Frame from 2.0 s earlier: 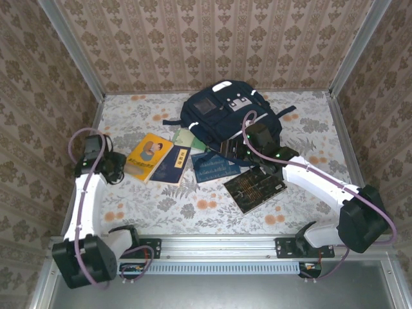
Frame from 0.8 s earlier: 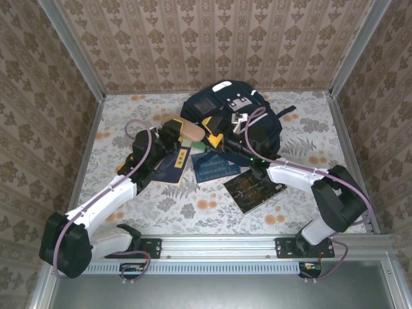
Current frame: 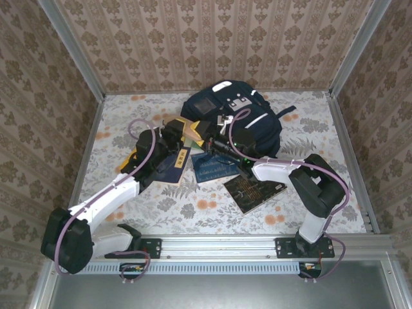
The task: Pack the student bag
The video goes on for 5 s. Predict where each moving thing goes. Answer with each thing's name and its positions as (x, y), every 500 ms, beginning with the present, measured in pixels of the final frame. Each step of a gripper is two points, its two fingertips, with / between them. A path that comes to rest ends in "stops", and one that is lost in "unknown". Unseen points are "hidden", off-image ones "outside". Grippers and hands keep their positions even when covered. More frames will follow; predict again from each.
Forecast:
tan pencil case: (185, 128) (192, 129) (246, 128) (283, 130) (286, 135) (284, 137) (282, 138) (275, 136) (258, 133) (241, 130) (236, 128)
robot's left gripper: (184, 128)/(184, 123) (184, 131)/(187, 117) (196, 103)/(211, 99) (236, 119)/(244, 119) (245, 128)/(252, 128) (248, 132)/(253, 133) (249, 121)/(249, 121) (243, 103)/(243, 103) (239, 91)/(239, 91) (239, 86)/(239, 86) (234, 81)/(234, 81)
robot's right gripper: (191, 126)/(191, 133) (197, 126)/(197, 132) (260, 118)/(260, 124) (287, 130)/(290, 136) (289, 134)/(292, 141) (286, 137)/(289, 145) (289, 137)/(292, 145) (291, 134)/(293, 140) (278, 132)/(279, 139) (242, 119)/(243, 125) (216, 108)/(220, 120)

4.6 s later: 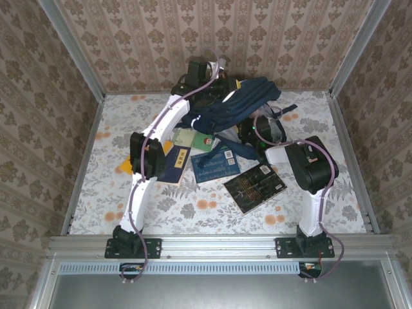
navy backpack: (234, 117) (232, 115) (231, 113) (230, 114) (230, 116) (230, 119) (230, 120) (231, 121) (234, 121) (241, 119) (244, 118)
robot's left gripper: (239, 86)/(239, 86) (234, 81)/(234, 81) (231, 78)/(231, 78) (232, 77)/(232, 77) (232, 78)/(232, 78) (235, 91)/(237, 90) (196, 99)/(205, 95) (164, 126)/(173, 120) (176, 131)/(185, 125) (189, 136)/(198, 130) (197, 139)/(205, 134)
robot's right gripper: (235, 118)/(236, 123) (219, 110)/(223, 123) (230, 113)/(238, 127) (218, 110)/(225, 125) (232, 115)/(239, 132) (266, 127)/(278, 142) (242, 129)/(258, 135) (193, 149)/(205, 148) (200, 146)/(210, 144) (216, 144)/(225, 143) (220, 145)/(228, 144)

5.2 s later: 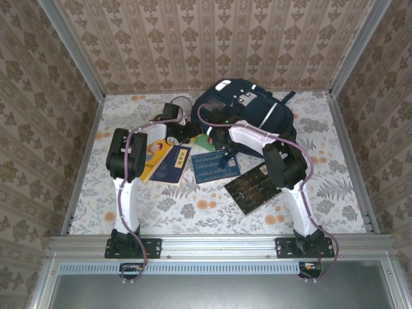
navy backpack: (245, 118) (245, 118) (247, 118) (250, 117) (256, 115) stops
small green book: (200, 141) (203, 140) (207, 145) (209, 145) (213, 146) (214, 147) (210, 144) (207, 138) (196, 125) (196, 121) (195, 119)
blue book with barcodes: (216, 167) (215, 167) (216, 169) (216, 170) (216, 170) (215, 170) (213, 172) (211, 175) stops
robot's left gripper: (199, 138)/(203, 134) (204, 134)/(206, 132) (214, 140)/(214, 139) (201, 133)/(208, 129) (201, 144)/(211, 139) (204, 146)/(214, 141) (207, 147)/(215, 141) (205, 139)/(208, 136) (192, 122)/(194, 120) (191, 122)/(193, 120) (190, 117)/(191, 114)
robot's right gripper: (221, 146)/(228, 144) (221, 145)/(229, 144) (223, 147)/(232, 147) (228, 145)/(237, 145) (233, 143)/(247, 145) (233, 148)/(245, 152) (222, 141)/(228, 148) (219, 140)/(225, 148) (215, 128)/(227, 140) (208, 122)/(213, 136) (202, 120)/(202, 132)

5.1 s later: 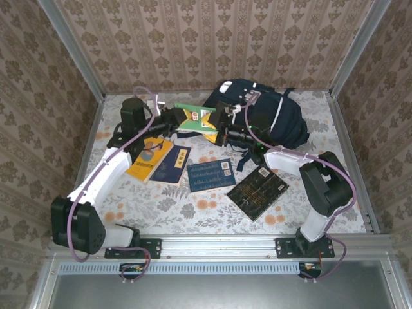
navy backpack: (255, 116) (255, 116) (255, 116) (255, 116) (255, 116) (255, 116) (255, 116) (255, 116) (255, 116) (254, 116) (240, 116)
small green book: (195, 118) (197, 120) (200, 122) (202, 123) (207, 124) (209, 121) (210, 122) (212, 126) (281, 114) (313, 118) (289, 108)
robot's left gripper: (190, 118)/(191, 115) (191, 120)/(192, 117) (194, 122)/(195, 119) (194, 126)/(197, 120) (196, 124)/(197, 122) (200, 118)/(199, 116) (202, 122)/(201, 120) (204, 129)/(203, 123) (231, 113)/(236, 108) (255, 118)/(263, 116) (254, 114)/(263, 113)
robot's right gripper: (202, 120)/(202, 131) (208, 118)/(208, 125) (209, 120)/(209, 126) (211, 123)/(212, 125) (216, 121)/(217, 127) (221, 115)/(219, 130) (222, 114)/(220, 125) (223, 122)/(223, 124) (285, 112)/(285, 115) (320, 116)/(321, 118) (292, 106)/(294, 108)

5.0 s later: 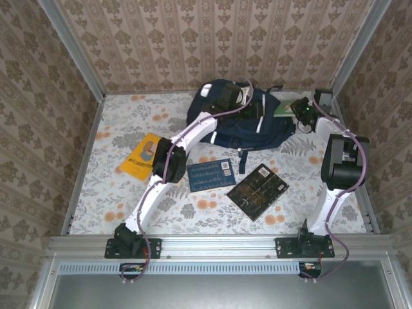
navy backpack: (240, 116) (213, 119) (213, 119) (213, 119) (212, 119) (212, 119) (212, 119) (210, 117) (209, 115) (207, 113) (205, 112)
small green book: (289, 108) (265, 116) (265, 116) (263, 117) (263, 117) (272, 115) (281, 113) hidden hidden hidden (216, 129)
robot's left gripper: (254, 113)/(263, 112) (245, 120)/(254, 119) (234, 108)/(243, 109) (230, 117)/(238, 117) (236, 123)/(243, 124) (235, 123)/(235, 123) (232, 109)/(232, 109) (224, 91)/(224, 91) (223, 88)/(223, 88) (222, 85)/(222, 85) (216, 81)/(216, 81)
robot's right gripper: (292, 106)/(293, 108) (269, 114)/(270, 116) (267, 114)/(269, 116) (266, 115)/(267, 117) (265, 115)/(266, 118) (265, 117)/(266, 119) (286, 112)/(287, 114) (280, 123)/(281, 126) (242, 118)/(242, 120) (208, 115)/(209, 117) (208, 118)/(218, 128)

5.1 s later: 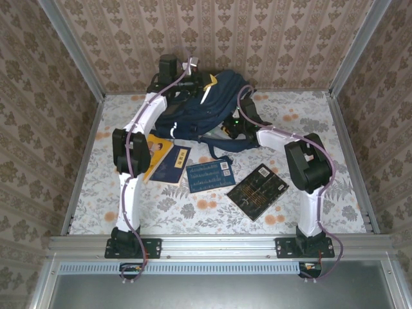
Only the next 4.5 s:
blue book with barcodes: (210, 176) (210, 176) (210, 176) (210, 176) (210, 175) (210, 174) (210, 174) (210, 175) (209, 176) (206, 189)
robot's left gripper: (216, 82)/(216, 82) (216, 90)/(216, 90) (207, 106)/(214, 102) (186, 166)/(197, 161) (185, 184)/(196, 180) (190, 185)/(197, 182) (190, 185)/(197, 182) (174, 176)/(183, 173) (167, 179)/(176, 174) (175, 185)/(186, 180)
robot's right gripper: (211, 118)/(221, 128) (232, 125)/(246, 132) (228, 156)/(242, 159) (226, 169)/(239, 173) (222, 174)/(234, 178) (217, 175)/(227, 181) (221, 174)/(224, 176) (215, 176)/(220, 179) (213, 181)/(213, 182) (216, 191)/(216, 191)

